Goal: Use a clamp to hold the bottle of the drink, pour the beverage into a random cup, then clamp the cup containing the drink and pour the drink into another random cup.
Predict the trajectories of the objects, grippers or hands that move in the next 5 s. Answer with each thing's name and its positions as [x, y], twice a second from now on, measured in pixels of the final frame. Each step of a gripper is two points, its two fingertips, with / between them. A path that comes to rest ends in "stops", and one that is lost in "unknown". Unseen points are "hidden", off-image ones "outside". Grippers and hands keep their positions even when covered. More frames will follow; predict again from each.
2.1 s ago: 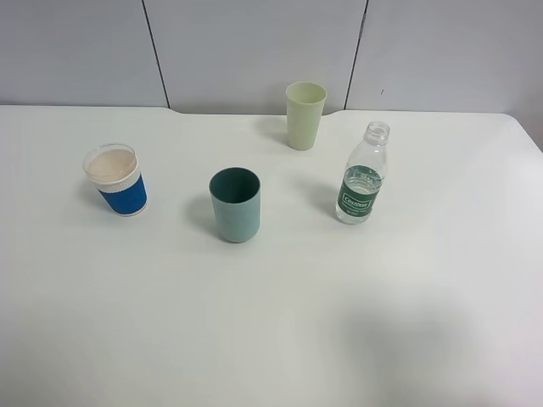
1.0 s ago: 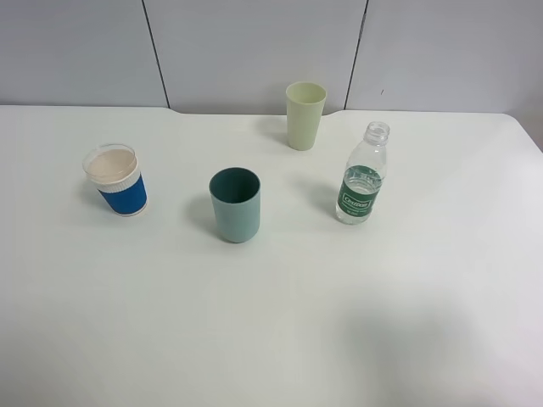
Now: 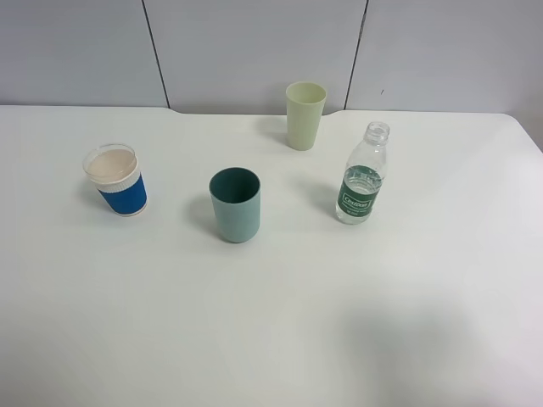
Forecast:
black robot gripper: outside outside outside outside outside [482, 152]/[484, 145] [402, 171]/[403, 164] [375, 193]/[377, 186] [360, 206]/[375, 195] [347, 206]/[390, 186] [340, 199]/[393, 178]

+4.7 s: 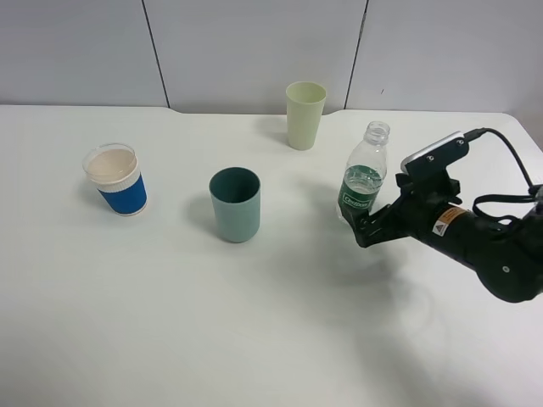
clear bottle with green label: [362, 176] [363, 175] [364, 173] [367, 161] [384, 125] [364, 75] [309, 64] [270, 102] [265, 112] [268, 111] [274, 106]
black robot gripper: [340, 202]/[399, 177] [341, 196]/[389, 178] [341, 190]/[379, 179] [342, 177]/[378, 169] [352, 144]/[393, 136] [331, 99]/[373, 89] [286, 94]/[321, 76] [258, 128]/[285, 97] [263, 136]/[282, 97] [271, 135]/[280, 90] [284, 128]/[278, 82]

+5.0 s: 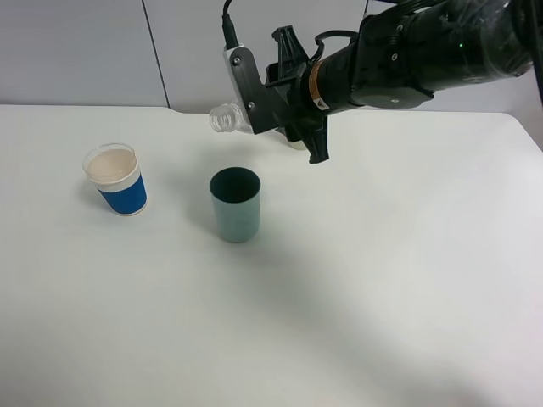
clear bottle with green label: [275, 105] [279, 100] [281, 97] [284, 95] stops
black robot gripper: [285, 127]/[277, 81] [294, 117]/[277, 77] [299, 112]/[275, 74] [304, 107]/[274, 73] stops

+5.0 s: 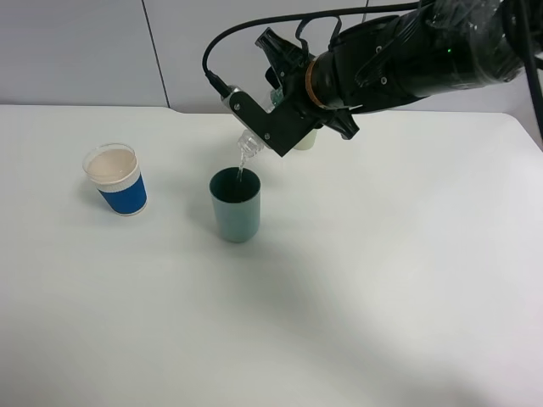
clear bottle with green label: [285, 93] [290, 91] [285, 88] [280, 87] [276, 90] [272, 92] [264, 93] [257, 94] [250, 102] [250, 95] [284, 77]
black robot gripper: [305, 103]/[270, 75] [309, 101]/[275, 74] [304, 97]/[269, 69] [300, 94]/[264, 69] [297, 93]/[258, 73] [293, 92]/[253, 76] [287, 91]/[245, 78] [280, 90]/[238, 79] [265, 114]/[248, 85] [249, 120]/[264, 82] [262, 101]/[301, 79]

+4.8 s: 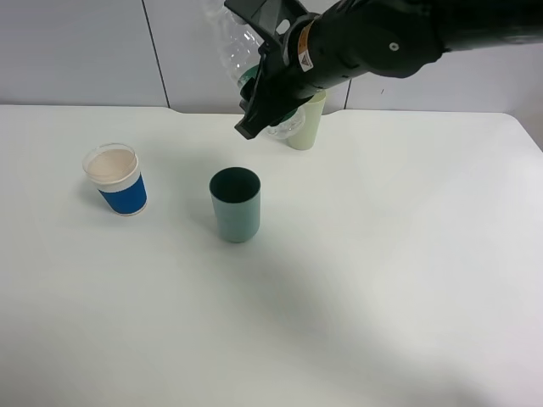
clear bottle with green label: [258, 72] [322, 85] [386, 98] [419, 100] [383, 110] [356, 137] [346, 163] [340, 175] [339, 177] [341, 178] [344, 180]
black robot gripper: [242, 96]/[277, 70] [293, 109]/[336, 93] [344, 121]/[396, 116] [377, 116]/[429, 115] [348, 131]/[398, 125] [331, 154]/[373, 149] [325, 177]/[363, 173] [319, 189]/[356, 185] [308, 194]/[368, 186] [319, 149]/[392, 141] [336, 95]/[417, 87]

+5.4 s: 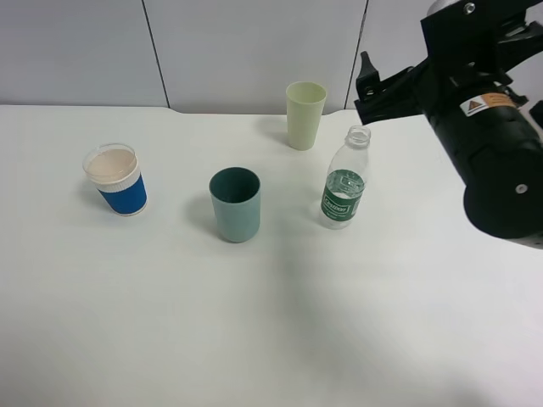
black robot gripper: [364, 53]/[450, 47] [426, 53]/[513, 32] outside outside outside outside outside outside outside outside outside

